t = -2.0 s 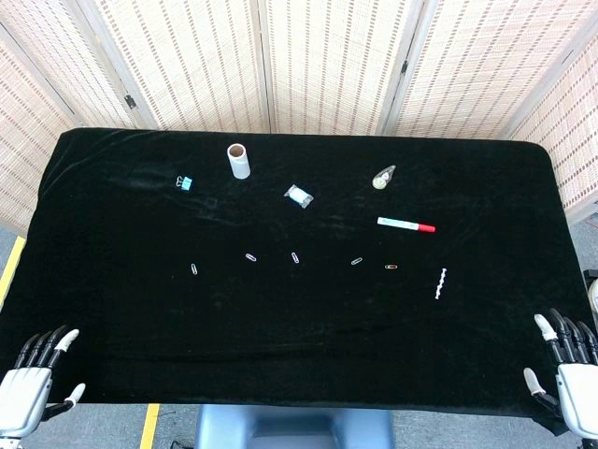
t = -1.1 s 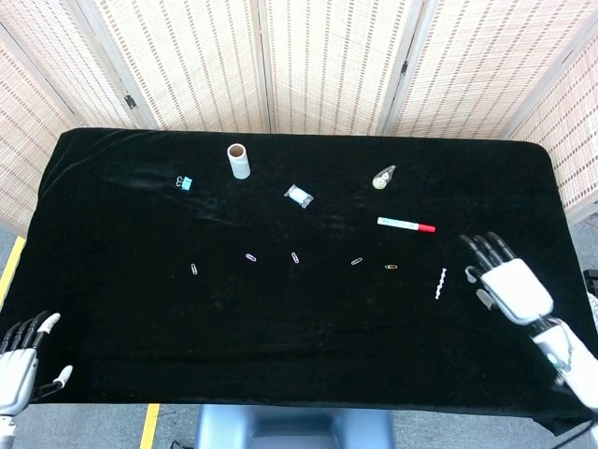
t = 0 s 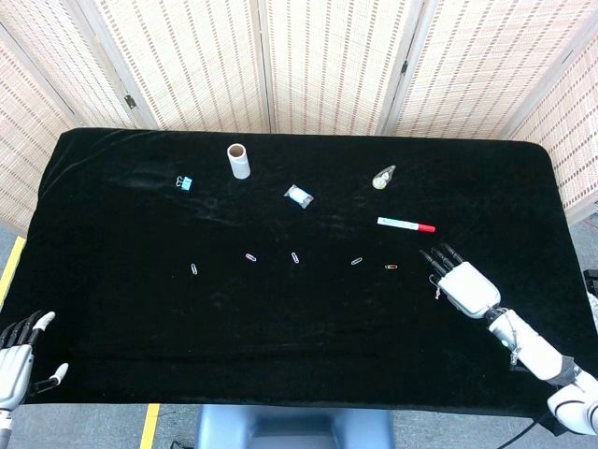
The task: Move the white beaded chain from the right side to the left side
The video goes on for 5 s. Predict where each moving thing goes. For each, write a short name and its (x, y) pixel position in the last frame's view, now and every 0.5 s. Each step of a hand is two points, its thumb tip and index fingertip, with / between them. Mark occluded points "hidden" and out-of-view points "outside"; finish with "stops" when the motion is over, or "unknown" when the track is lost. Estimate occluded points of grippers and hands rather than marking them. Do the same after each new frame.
white beaded chain: (441, 283) (440, 283) (439, 283) (441, 281) (436, 268) (402, 270) (383, 270) (354, 273) (319, 272) (300, 269) (292, 273)
left robot hand: (66, 365)/(53, 313) (66, 365)/(53, 313) (64, 365)/(50, 313) (62, 365)/(48, 314) (60, 366)/(46, 314) (58, 367)/(42, 316) (55, 368)/(37, 317) (50, 369)/(32, 318) (43, 373)/(22, 321) (34, 375)/(10, 325) (29, 376)/(3, 326)
right robot hand: (443, 292)/(434, 282) (437, 291)/(427, 282) (435, 289)/(429, 284) (436, 287)/(432, 284) (429, 279)/(429, 273) (395, 282)/(395, 275) (376, 281)/(376, 275) (346, 283)/(346, 276) (311, 281)/(311, 274) (292, 279)/(292, 273) (283, 284)/(282, 277)

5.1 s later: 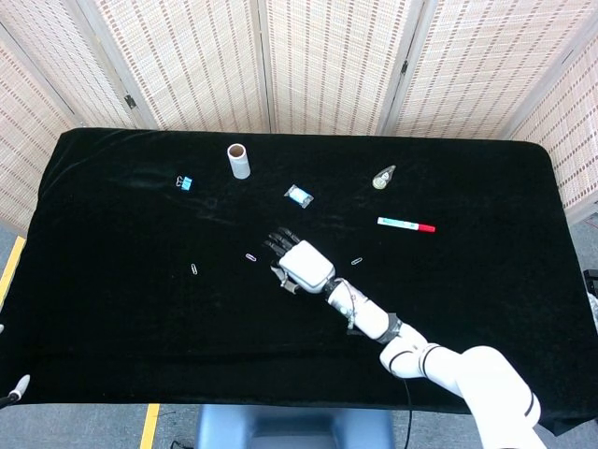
white beaded chain: (291, 274) (279, 308) (266, 308) (266, 309) (266, 309) (266, 309) (266, 309) (266, 309) (266, 308) (264, 305) (261, 303)
left robot hand: (28, 376)/(2, 326) (23, 379)/(0, 329) (25, 379)/(0, 329) (38, 376)/(13, 325) (136, 351)/(134, 313) (215, 348)/(210, 325) (250, 338)/(245, 317) (264, 330)/(259, 306) (266, 324)/(262, 299) (258, 316)/(253, 291) (248, 310)/(243, 285)
right robot hand: (282, 284)/(281, 278) (271, 317)/(269, 311) (276, 311)/(247, 291) (299, 302)/(264, 268) (499, 341)/(509, 289) (555, 363)/(583, 311) (561, 359)/(589, 307) (571, 357)/(596, 306) (578, 357)/(596, 307) stops

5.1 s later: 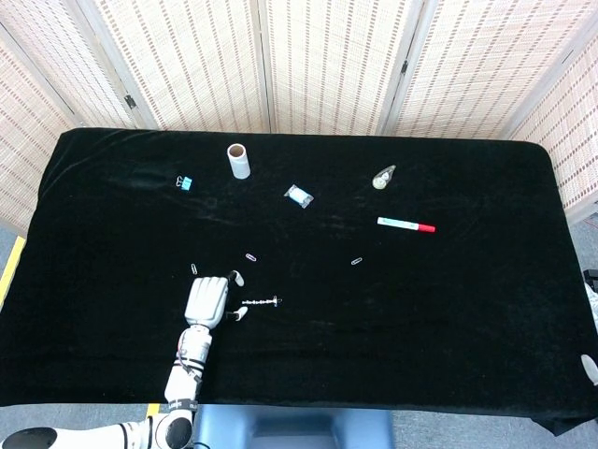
white beaded chain: (260, 302) (260, 302) (260, 302) (260, 302) (258, 299) (255, 296) (252, 294) (242, 288) (217, 273) (196, 264) (189, 265)
orange paper clip: (278, 300) (278, 300) (278, 300) (278, 300) (275, 295) (272, 292) (269, 290) (260, 284) (236, 269) (215, 259) (207, 260)
lilac paper clip: (276, 301) (276, 301) (276, 301) (276, 301) (274, 297) (269, 294) (265, 292) (255, 286) (231, 271) (210, 262) (202, 262)
left robot hand: (246, 309)/(241, 284) (252, 312)/(251, 297) (258, 309)/(257, 295) (254, 306)/(252, 296) (250, 304)/(249, 297) (246, 301)/(245, 295) (244, 299)/(242, 293) (234, 293)/(232, 286) (210, 279)/(208, 272) (190, 270)/(187, 263) (183, 270)/(180, 264)

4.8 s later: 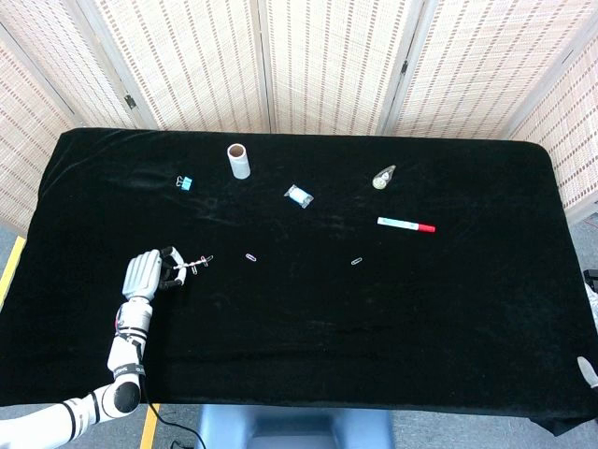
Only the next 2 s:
white beaded chain: (191, 264) (187, 266) (186, 266) (189, 305) (203, 319)
orange paper clip: (208, 259) (205, 261) (204, 260) (210, 299) (224, 315)
lilac paper clip: (204, 261) (200, 263) (200, 262) (205, 301) (219, 316)
white paper clip: (194, 268) (195, 268) (193, 267) (197, 306) (211, 320)
left robot hand: (184, 269)/(181, 263) (180, 270)/(178, 265) (179, 270)/(178, 264) (181, 310)/(180, 304) (195, 324)/(194, 317)
right robot hand: (579, 358)/(596, 309) (575, 357)/(596, 307) (573, 357)/(596, 307) (570, 363)/(596, 311) (563, 368)/(589, 312)

